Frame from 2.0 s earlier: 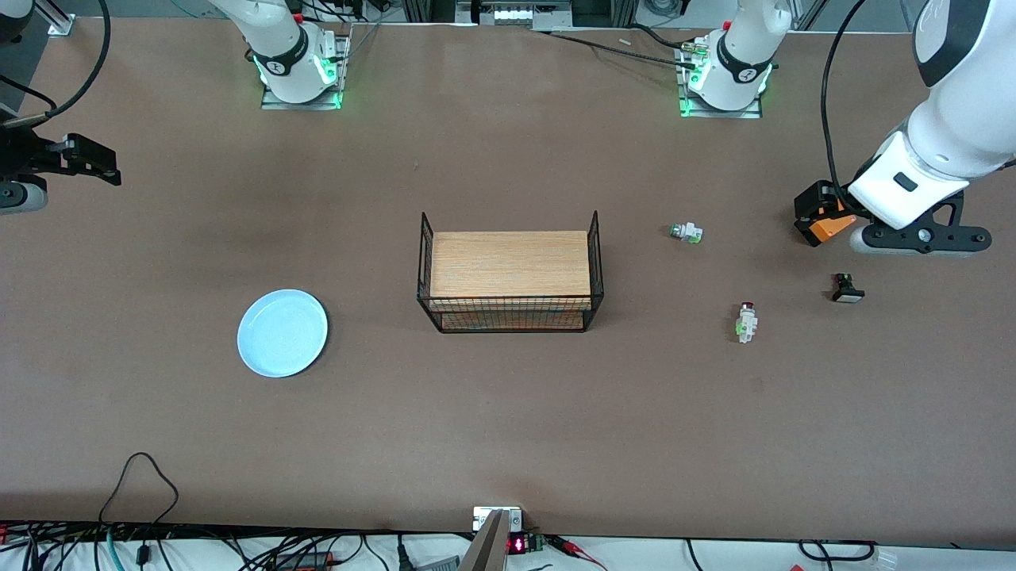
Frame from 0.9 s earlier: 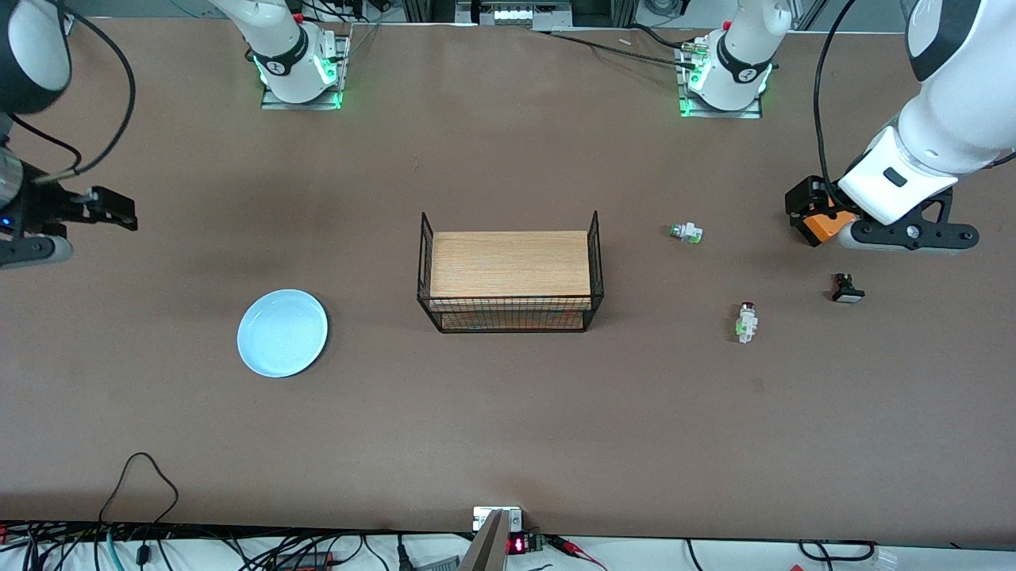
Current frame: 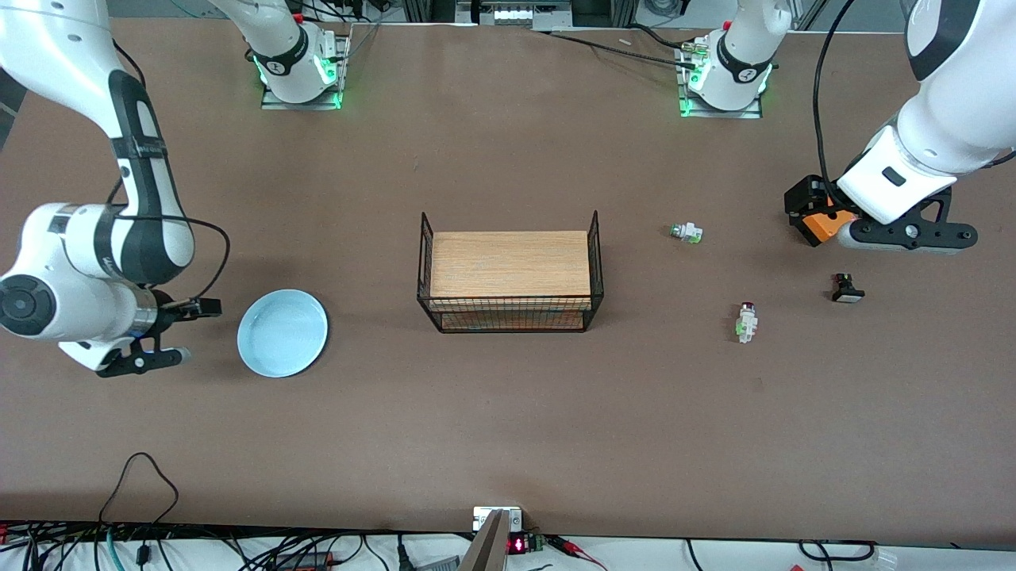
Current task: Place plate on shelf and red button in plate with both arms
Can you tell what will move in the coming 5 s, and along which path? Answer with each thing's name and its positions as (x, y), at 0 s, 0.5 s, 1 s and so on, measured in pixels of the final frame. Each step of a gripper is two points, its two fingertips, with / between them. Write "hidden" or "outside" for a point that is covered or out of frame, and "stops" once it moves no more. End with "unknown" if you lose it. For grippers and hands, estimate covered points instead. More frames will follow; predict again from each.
light blue plate: (283, 333) (283, 333) (283, 333) (284, 336) (286, 340) (267, 306) (261, 271) (291, 237) (370, 204) (441, 216) (498, 236)
robot's right gripper: (165, 319)/(213, 311) (215, 341)/(254, 341) (228, 352)/(263, 352) (240, 352)/(257, 352) (247, 338)/(249, 338) (227, 310)/(228, 310) (197, 262)/(198, 262) (224, 218)/(225, 218) (309, 174)/(311, 175) (407, 191)/(408, 192) (457, 214)/(459, 215)

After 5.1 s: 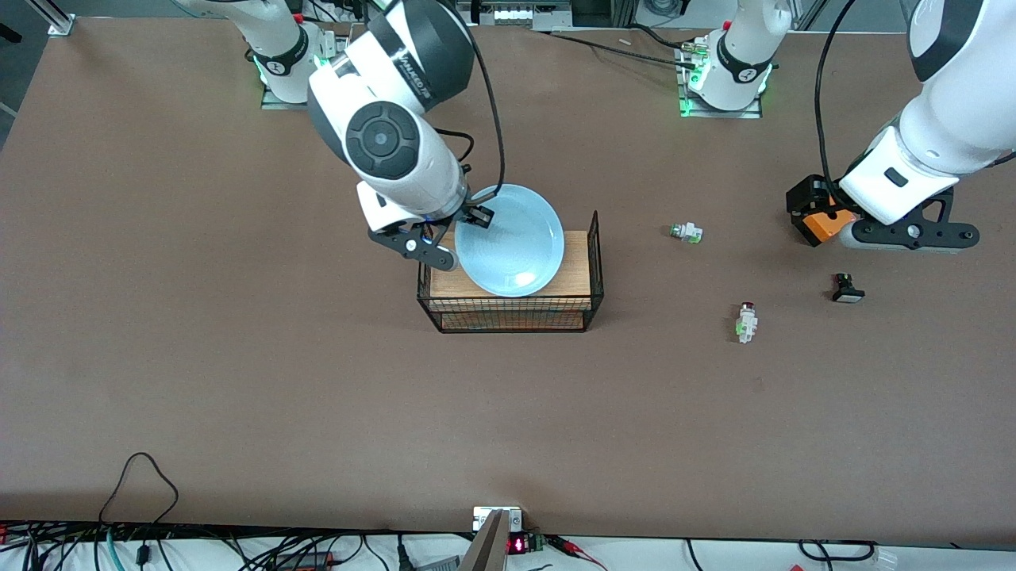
light blue plate: (510, 239) (514, 246) (522, 252) stops
robot's left gripper: (795, 218)/(859, 221) (795, 218)/(859, 221) (796, 218)/(859, 221) (795, 218)/(859, 221) (795, 218)/(859, 221) (796, 218)/(860, 221) (790, 224)/(852, 227) (752, 274)/(803, 277) (728, 313)/(773, 321) (725, 320)/(768, 330) (728, 320)/(754, 325)
robot's right gripper: (462, 215)/(463, 216) (470, 224)/(471, 224) (476, 232)/(478, 232) (478, 235)/(479, 235) (477, 239)/(479, 239) (465, 238)/(486, 246) (450, 241)/(494, 259) (376, 252)/(432, 267) (180, 262)/(247, 265) (71, 252)/(141, 256) (88, 237)/(156, 239)

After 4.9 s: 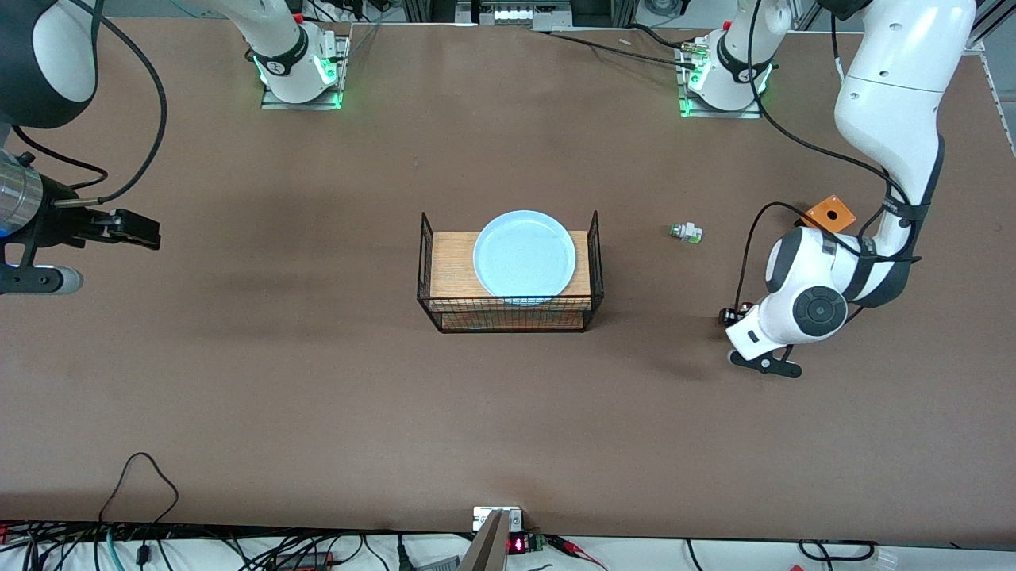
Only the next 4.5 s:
red button with white-green body: hidden hidden (683, 281) hidden hidden hidden hidden (521, 254) stops
robot's left gripper: (728, 321)/(761, 328) (733, 323)/(749, 326) (702, 289)/(720, 293) (593, 243)/(611, 248) (514, 251)/(532, 253) (511, 254)/(537, 258) (535, 251)/(587, 255) (696, 276)/(758, 278) (795, 253)/(856, 257) unknown
robot's right gripper: (85, 240)/(154, 242) (97, 232)/(165, 234) (107, 220)/(176, 219) (72, 214)/(138, 212) (71, 186)/(139, 185) (62, 180)/(128, 181) (53, 193)/(120, 195) stops

